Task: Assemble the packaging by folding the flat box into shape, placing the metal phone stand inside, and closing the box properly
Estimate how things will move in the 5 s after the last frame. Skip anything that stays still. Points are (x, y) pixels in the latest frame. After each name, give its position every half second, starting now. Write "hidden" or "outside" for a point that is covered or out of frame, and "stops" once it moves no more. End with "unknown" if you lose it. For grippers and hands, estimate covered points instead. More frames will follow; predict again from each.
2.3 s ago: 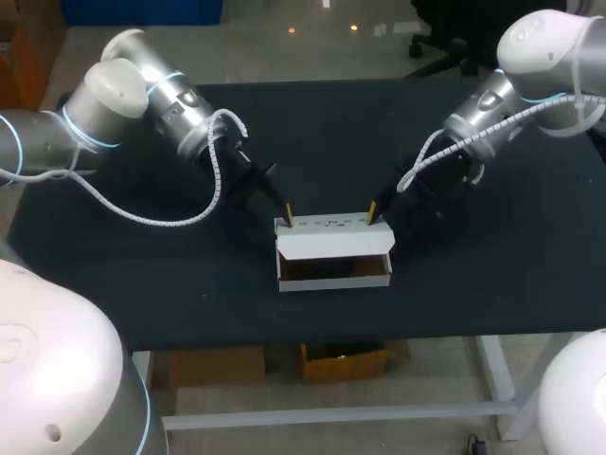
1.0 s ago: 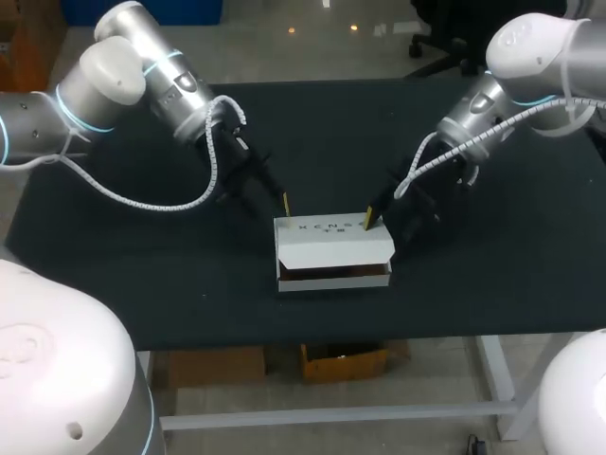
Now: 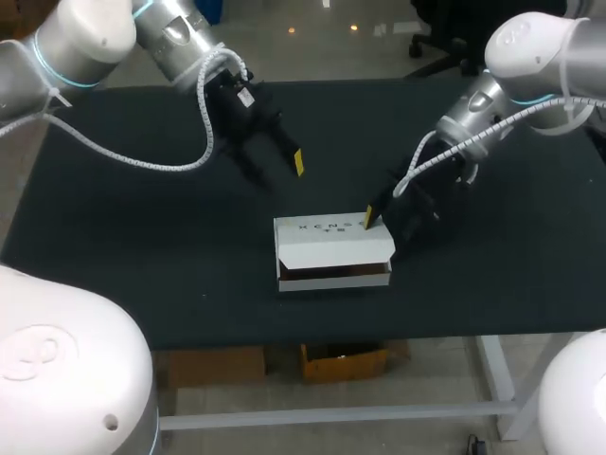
robot's left gripper: (282, 174) (287, 169) (288, 168) (290, 168) (286, 187) (292, 188) (304, 214) (309, 228) (310, 225) (312, 232) (313, 236)

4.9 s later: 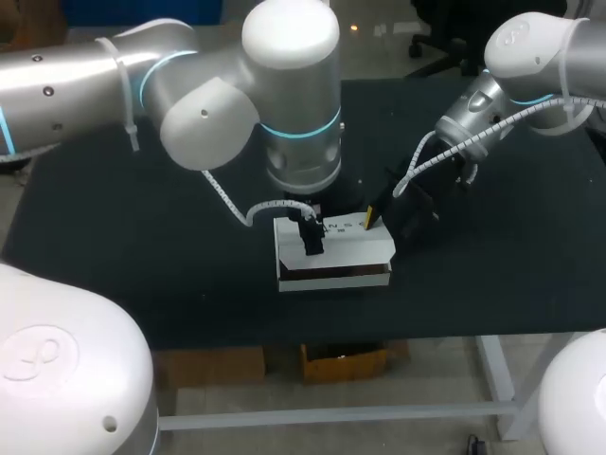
robot's left gripper: (313, 235) (313, 238) (314, 241) (313, 242) (313, 240) (314, 240) (315, 237) (315, 236) (316, 239) (317, 244) (318, 247)

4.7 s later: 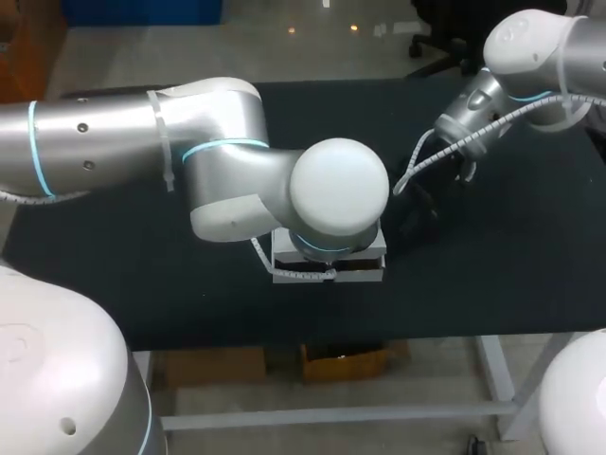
robot's right gripper: (382, 232) (381, 231) (381, 231) (388, 226) (391, 225) (383, 230) (379, 241) (379, 245) stops

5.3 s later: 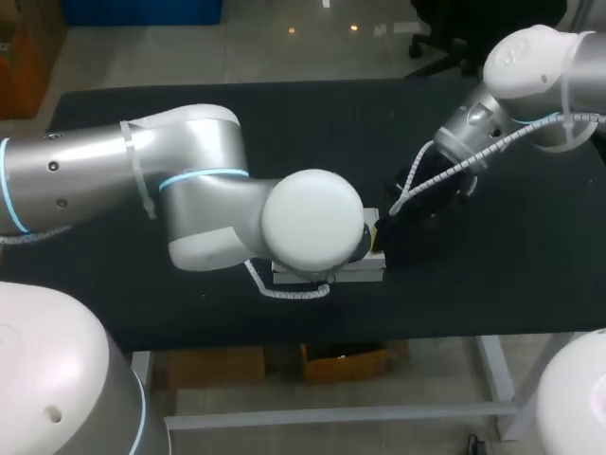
robot's left gripper: (316, 253) (296, 238) (288, 245) (286, 249) (286, 254) (287, 253) (290, 253) (287, 256) (291, 250) (301, 250) (304, 269)
robot's right gripper: (379, 247) (379, 247) (379, 248) (379, 249) (380, 256) (380, 256) (382, 248) (382, 257) (385, 242) (415, 209) (442, 177)

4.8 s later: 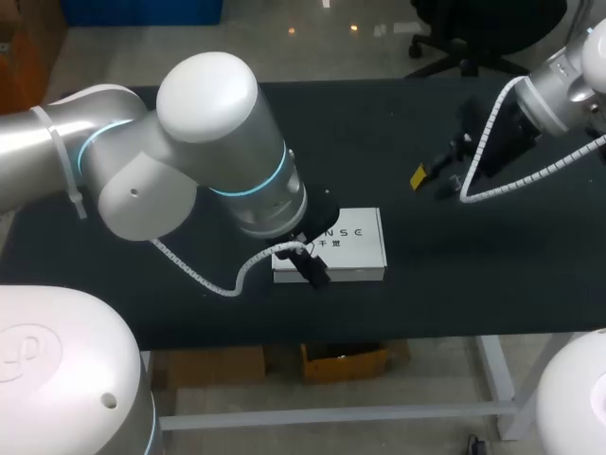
white cardboard box: (329, 246) (329, 246) (329, 246) (329, 246) (329, 246) (329, 246) (329, 246) (329, 246) (329, 246) (326, 232) (322, 215)
robot's left gripper: (305, 259) (306, 266) (310, 267) (326, 290) (335, 295) (334, 295) (336, 299) (336, 290) (337, 280) (332, 264) (328, 243)
robot's right gripper: (433, 187) (443, 177) (454, 172) (479, 156) (480, 153) (482, 140) (476, 136) stops

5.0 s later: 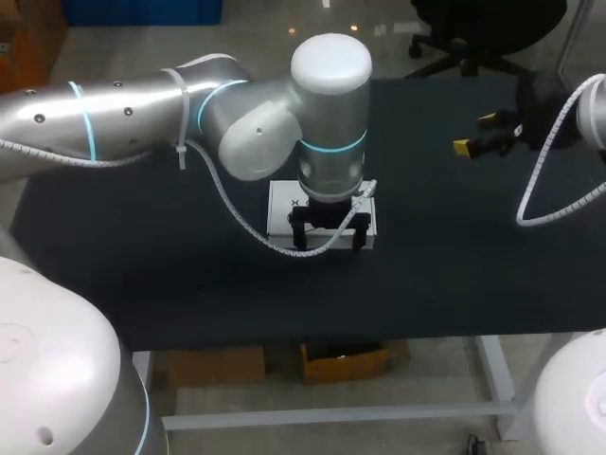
white cardboard box: (322, 215) (319, 191) (316, 166) (313, 146) (312, 129) (310, 117) stops
robot's left gripper: (328, 243) (326, 218) (321, 191) (318, 167) (318, 149) (313, 133) (318, 140) (315, 147) (291, 173) (278, 179) (269, 177)

